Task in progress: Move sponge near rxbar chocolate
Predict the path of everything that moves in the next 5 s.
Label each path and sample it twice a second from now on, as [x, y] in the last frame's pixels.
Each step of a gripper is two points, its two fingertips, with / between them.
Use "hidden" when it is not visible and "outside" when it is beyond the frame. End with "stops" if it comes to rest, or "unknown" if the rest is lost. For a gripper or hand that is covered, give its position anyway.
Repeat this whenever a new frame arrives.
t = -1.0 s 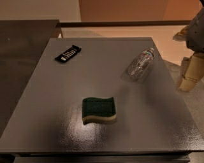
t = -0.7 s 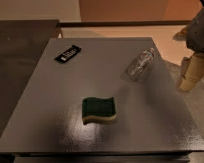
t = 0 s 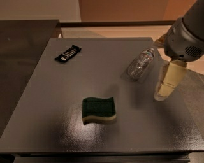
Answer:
green and yellow sponge: [99, 110] [99, 110] [99, 110] [99, 110] [99, 110] [98, 106] [93, 95] [88, 84] [83, 70] [81, 60] [82, 56]
robot gripper: [159, 98]/[154, 45] [134, 109]/[126, 56] [121, 120]/[110, 67] [114, 130]/[105, 76] [110, 131]/[103, 84] [106, 124]/[100, 87] [100, 109]/[97, 80] [95, 95]/[94, 74] [87, 80]/[88, 63] [83, 68]/[85, 52] [83, 63]/[86, 49]

